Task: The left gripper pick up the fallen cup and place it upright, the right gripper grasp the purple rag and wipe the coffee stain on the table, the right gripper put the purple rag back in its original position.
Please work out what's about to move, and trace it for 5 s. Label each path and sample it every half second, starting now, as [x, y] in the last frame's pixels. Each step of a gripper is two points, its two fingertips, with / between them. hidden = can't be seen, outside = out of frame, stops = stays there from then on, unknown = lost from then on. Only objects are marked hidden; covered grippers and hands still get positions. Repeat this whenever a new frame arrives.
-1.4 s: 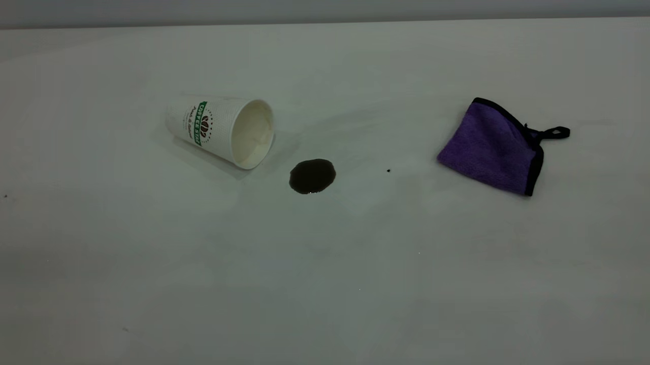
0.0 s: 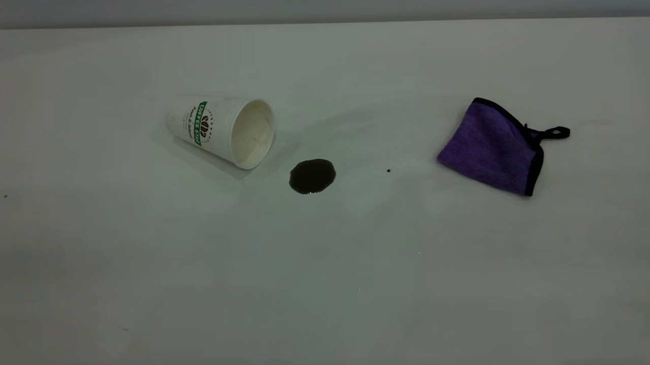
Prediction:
white paper cup: [223, 130] [223, 130] [223, 130] [223, 130] [223, 130] [223, 130] [228, 101] [238, 48] [248, 55] [252, 78] [253, 82]
robot's left gripper: outside outside outside [135, 12]/[196, 53] [199, 86]/[240, 126] [214, 83]/[246, 121] [219, 77]/[222, 82] outside [220, 30]/[220, 30] [229, 59]/[231, 60] [223, 53]/[247, 55]

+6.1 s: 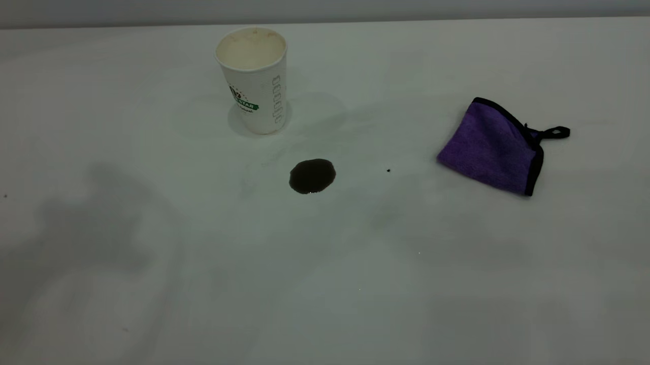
robot's right gripper: outside outside outside outside outside outside outside outside [590, 30]/[648, 21] [507, 98]/[550, 88] [478, 136]/[516, 124]

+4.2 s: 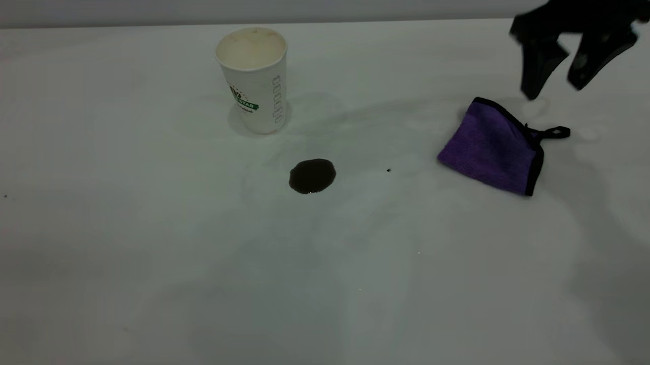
purple rag with black trim: [496, 148] [496, 148] [496, 150] [486, 152] [393, 182] [313, 207] [290, 212] [298, 204] [316, 185] [337, 165] [448, 135]
robot's right gripper: [530, 82]/[578, 72] [483, 118]/[523, 107] [478, 132]/[514, 119] [473, 145]/[508, 134] [382, 165]/[416, 151] [279, 199]/[318, 185] [270, 154]/[311, 147] [270, 197]/[312, 189] [276, 176]/[316, 167] [320, 149]/[357, 142] [427, 122]/[463, 121]

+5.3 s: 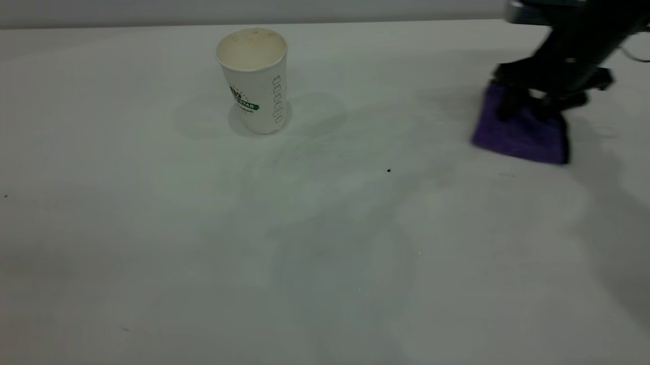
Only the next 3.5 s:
purple rag with black trim: [523, 125] [548, 131] stops
robot's right gripper: [507, 117]/[544, 117] outside outside outside outside outside outside outside

